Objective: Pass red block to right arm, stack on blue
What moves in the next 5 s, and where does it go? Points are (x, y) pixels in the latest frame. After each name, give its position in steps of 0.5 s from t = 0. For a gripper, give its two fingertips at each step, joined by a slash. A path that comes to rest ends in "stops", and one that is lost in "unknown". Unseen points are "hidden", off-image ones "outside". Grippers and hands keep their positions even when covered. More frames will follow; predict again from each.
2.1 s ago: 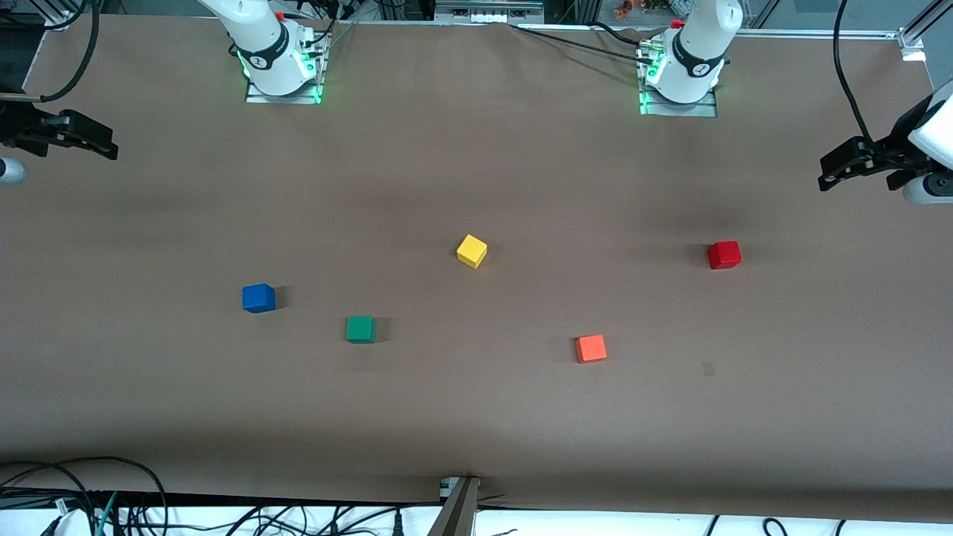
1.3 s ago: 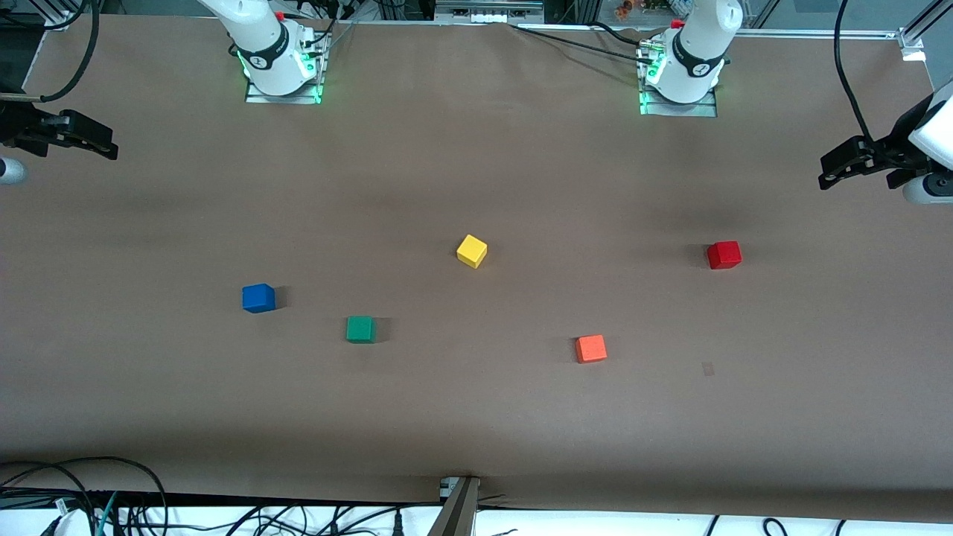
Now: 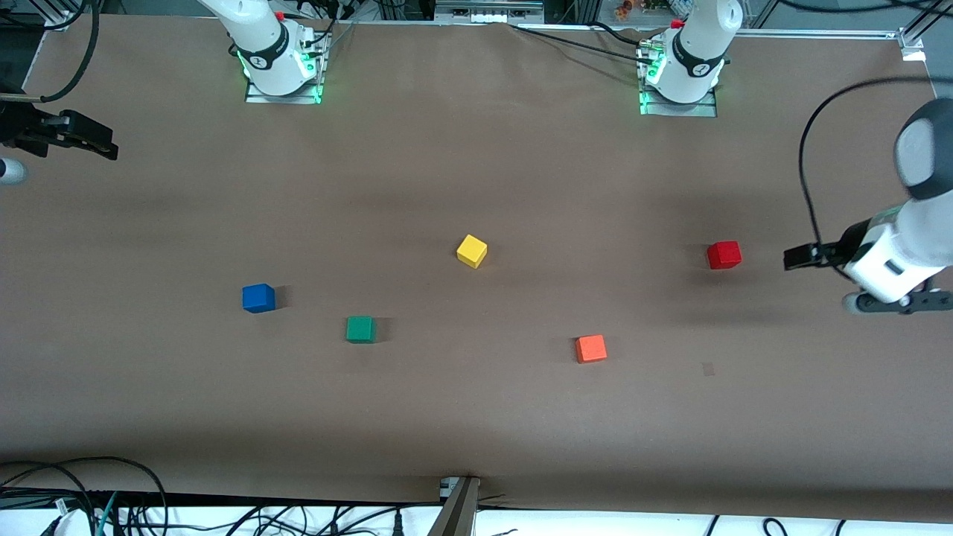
red block: (724, 255) (724, 255) (724, 255) (724, 255) (724, 255) (700, 271) (673, 290) (629, 288) (580, 281) (532, 274) (483, 261)
robot's left gripper: (784, 265)/(836, 263) (746, 279)/(789, 276) (714, 266)/(752, 265) (704, 255)/(741, 255) (708, 256)/(730, 256) (711, 273)/(735, 278) (662, 284)/(686, 295) (628, 294)/(649, 308) (556, 269)/(572, 290) (528, 265)/(539, 292) (474, 250)/(479, 280)
robot's right gripper: (48, 151)/(112, 154) (48, 151)/(112, 154) (48, 151)/(112, 154) (48, 151)/(112, 154) (48, 151)/(112, 154) (48, 151)/(112, 154) (63, 161)/(125, 162) (110, 176)/(163, 174) (188, 201)/(226, 195) (257, 219)/(276, 216) (305, 234)/(307, 237)

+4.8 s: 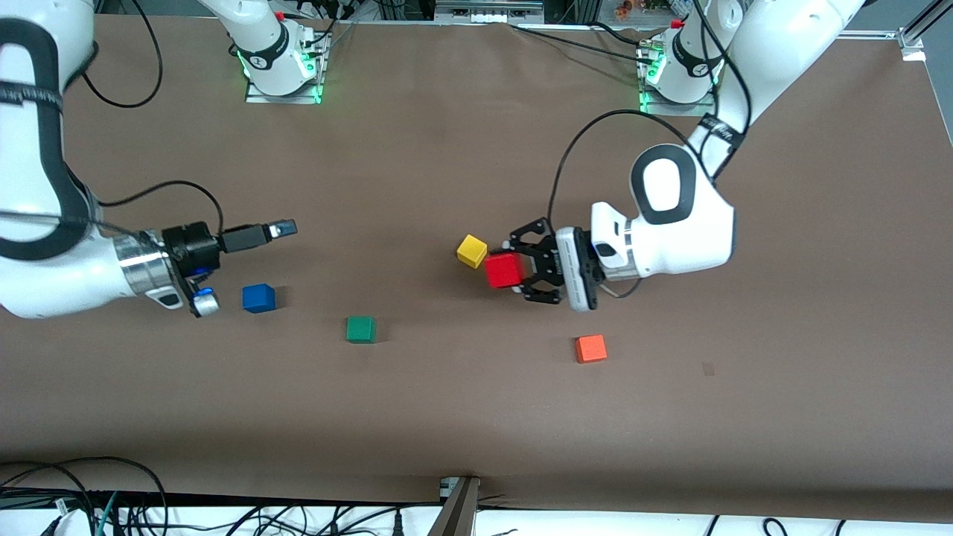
red block: (505, 270) (456, 251) (433, 254) (426, 256) (424, 256) (423, 255) (423, 255) (423, 255) (418, 256) (369, 262) (292, 275)
robot's left gripper: (491, 254)/(498, 282) (446, 237)/(450, 268) (421, 239)/(426, 269) (415, 242)/(421, 272) (413, 242)/(419, 272) (412, 240)/(417, 270) (411, 241)/(417, 271) (411, 241)/(417, 272) (422, 240)/(432, 291) (450, 250)/(462, 302) (513, 248)/(519, 299)
robot's right gripper: (288, 225)/(297, 225) (331, 239)/(324, 247) (365, 241)/(354, 250) (397, 248)/(388, 256) (413, 254)/(403, 263) (423, 258)/(414, 267) (426, 259)/(421, 264) (426, 260)/(421, 264) (423, 261)/(418, 265) (373, 270)/(376, 270) (285, 284)/(300, 280)

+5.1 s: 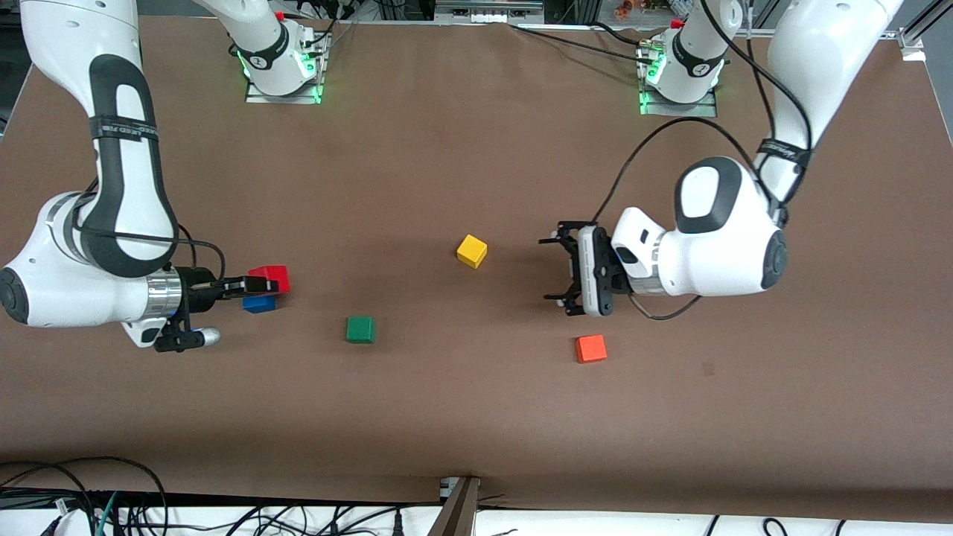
red block: (268, 280) (232, 290) (238, 293) (244, 292) stops
robot's left gripper: (541, 243)/(545, 293) (593, 228)/(606, 273) (667, 244)/(700, 280) (716, 237)/(763, 261) (746, 220)/(805, 231) (790, 206)/(850, 207) (792, 190)/(853, 190) (781, 191)/(842, 192) stops
robot's right gripper: (259, 289)/(278, 286) (218, 299)/(242, 295) (224, 303)/(248, 299) (231, 301)/(255, 297) (231, 300)/(256, 296) (232, 300)/(256, 296) (233, 300)/(257, 297) (235, 300)/(259, 296) (235, 299)/(259, 296) (234, 300)/(258, 296) (215, 303)/(256, 297)

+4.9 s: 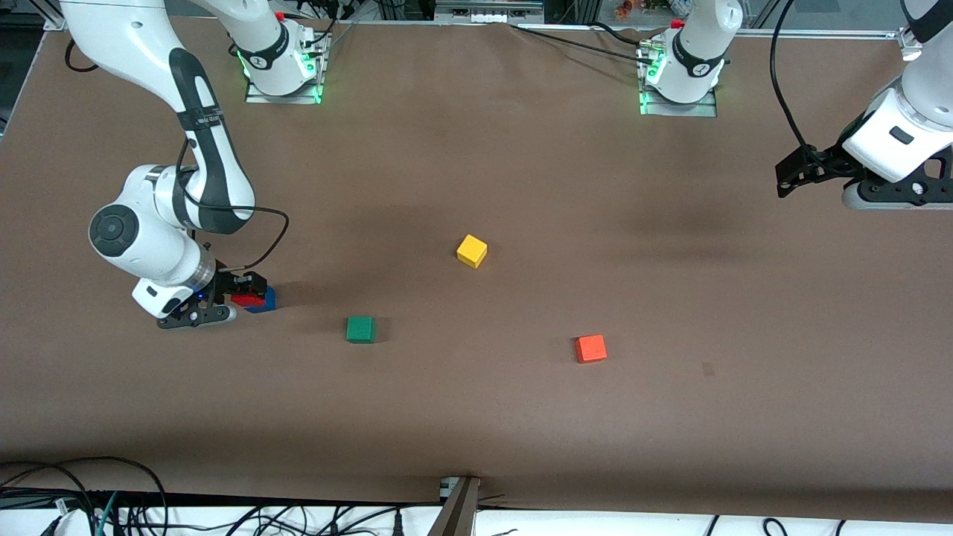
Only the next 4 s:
robot's right gripper: (223, 302)/(260, 297) (198, 292)/(242, 285) (137, 257)/(187, 249) (95, 230)/(149, 224) (74, 196)/(133, 195) (73, 158)/(134, 159) (60, 138)/(124, 139) stops

